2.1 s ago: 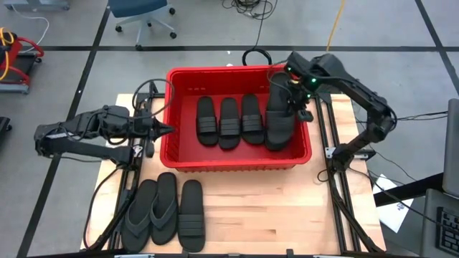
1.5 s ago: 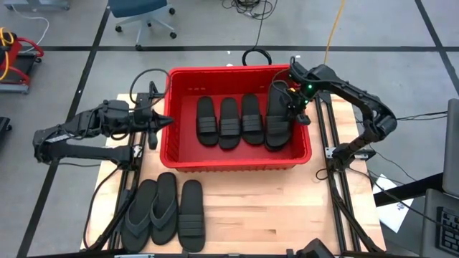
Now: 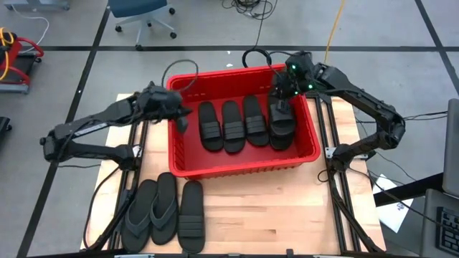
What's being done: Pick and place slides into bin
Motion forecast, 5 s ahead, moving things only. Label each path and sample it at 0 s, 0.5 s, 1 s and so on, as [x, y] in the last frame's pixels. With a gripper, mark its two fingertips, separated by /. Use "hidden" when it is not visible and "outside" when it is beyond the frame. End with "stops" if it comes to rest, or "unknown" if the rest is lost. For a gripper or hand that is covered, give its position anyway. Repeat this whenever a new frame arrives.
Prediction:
robot's left gripper: [194, 110]/[194, 110] [195, 87]/[195, 87] [187, 85]/[187, 85] [182, 81]/[182, 81] [180, 79]/[180, 79] [183, 81]/[183, 81] [166, 114]/[166, 114] [154, 160]/[154, 160] [163, 181]/[163, 181] [185, 181]/[185, 181] [189, 176]/[189, 176]
robot's right gripper: [267, 95]/[267, 95] [260, 107]/[260, 107] [265, 110]/[265, 110] [265, 109]/[265, 109] [265, 110]/[265, 110] [265, 110]/[265, 110] [258, 115]/[258, 115] [256, 114]/[256, 114] [255, 118]/[255, 118] [259, 130]/[259, 130] [266, 145]/[266, 145]

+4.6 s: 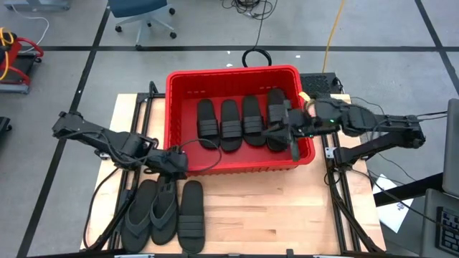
black slide sandal: [191, 216] [191, 216] [191, 216] [191, 216] [191, 216] [191, 227] [197, 188] [209, 115] [231, 104] [246, 110] [250, 112]
robot's left gripper: [187, 179]/[187, 179] [188, 184]/[188, 184] [185, 206]/[184, 209] [183, 217]/[180, 227] [189, 217]/[186, 227] [189, 233]/[188, 233] [176, 223]/[176, 224] [198, 124]/[198, 124] [228, 115]/[227, 116] [242, 119]/[242, 119] [249, 119]/[249, 119]
robot's right gripper: [262, 134]/[262, 134] [266, 147]/[266, 147] [268, 151]/[268, 151] [270, 158]/[270, 158] [270, 158]/[270, 158] [271, 158]/[271, 158] [274, 165]/[274, 165] [272, 160]/[272, 160] [268, 140]/[268, 140] stops

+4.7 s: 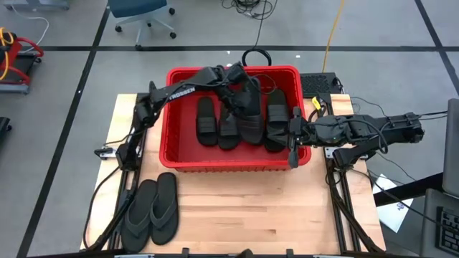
robot's left gripper: [247, 119]/[246, 119] [252, 113]/[252, 114] [253, 111]/[251, 116] [253, 113]/[250, 120] [257, 99]/[255, 108] [224, 98]/[223, 100] [202, 122]/[202, 122] [210, 114]/[210, 114] [217, 104]/[217, 104] [218, 105]/[218, 106] [206, 118]/[206, 118]
robot's right gripper: [268, 136]/[268, 136] [268, 136]/[268, 136] [270, 136]/[270, 136] [270, 137]/[270, 137] [270, 137]/[270, 137] [270, 120]/[270, 120] [246, 110]/[246, 110] [248, 108]/[248, 108] [259, 107]/[259, 107] [259, 97]/[259, 97] [264, 100]/[264, 100]

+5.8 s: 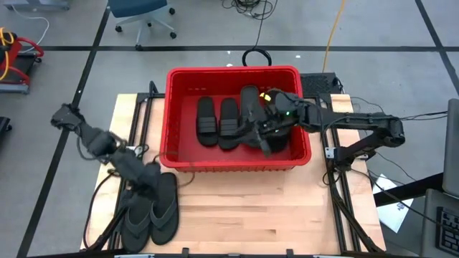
black flip-flop: [164, 209] [164, 209] [164, 209] [165, 209] [165, 209] [167, 213] [171, 175] [200, 121] [219, 110] [224, 103] [224, 102]
robot's left gripper: [157, 202]/[157, 202] [159, 214]/[158, 216] [156, 218]/[156, 218] [163, 216]/[163, 225] [166, 215]/[168, 225] [166, 229]/[166, 229] [165, 202]/[165, 202] [200, 129]/[200, 129] [223, 125]/[223, 125] [226, 113]/[226, 113] [231, 108]/[231, 108]
robot's right gripper: [234, 140]/[233, 135] [225, 170]/[222, 163] [213, 177]/[210, 170] [217, 163]/[215, 156] [219, 156]/[217, 149] [220, 159]/[218, 152] [222, 157]/[219, 150] [238, 116]/[238, 109] [247, 113]/[247, 105] [240, 107]/[241, 99] [232, 103]/[234, 95]

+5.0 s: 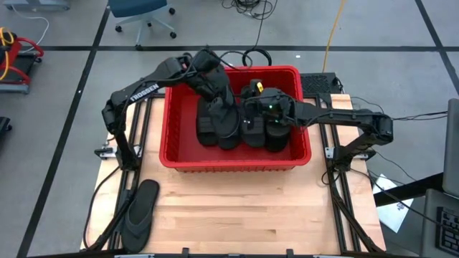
black flip-flop: [224, 102] [226, 106] [225, 112] [228, 118] [229, 122] [228, 122] [229, 123] [228, 123] stops
robot's left gripper: [231, 108]/[231, 108] [231, 113]/[231, 113] [230, 116]/[230, 116] [221, 107]/[221, 112] [216, 101]/[218, 111] [213, 106]/[215, 116] stops
robot's right gripper: [232, 103]/[234, 95] [230, 97]/[232, 89] [228, 99]/[229, 98] [233, 99]/[233, 99] [228, 110]/[228, 110] [232, 112]/[232, 112] [234, 115]/[234, 113] [234, 119]/[234, 112] [244, 122]/[244, 115] [247, 119]/[247, 111] [242, 124]/[242, 117]

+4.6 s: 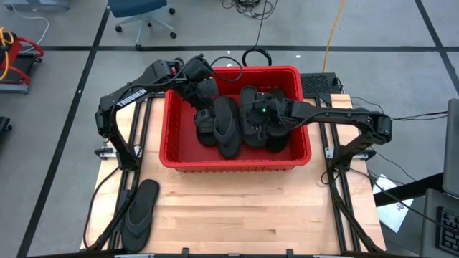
robot's left gripper: [214, 106]/[215, 116] [213, 104]/[214, 115] [213, 105]/[214, 116] [209, 109]/[210, 119] [209, 110]/[209, 121] [208, 109]/[208, 119] [208, 110]/[209, 120] [209, 111]/[209, 121] [208, 111]/[208, 121] [175, 118]/[173, 124] [162, 163]/[162, 163]
robot's right gripper: [248, 119]/[248, 112] [240, 126]/[238, 120] [232, 132]/[229, 126] [229, 128]/[225, 121] [229, 131]/[226, 124] [232, 123]/[232, 123] [232, 127]/[232, 127] [237, 128]/[236, 128] [235, 122]/[235, 121] [230, 106]/[230, 106] [236, 134]/[236, 134]

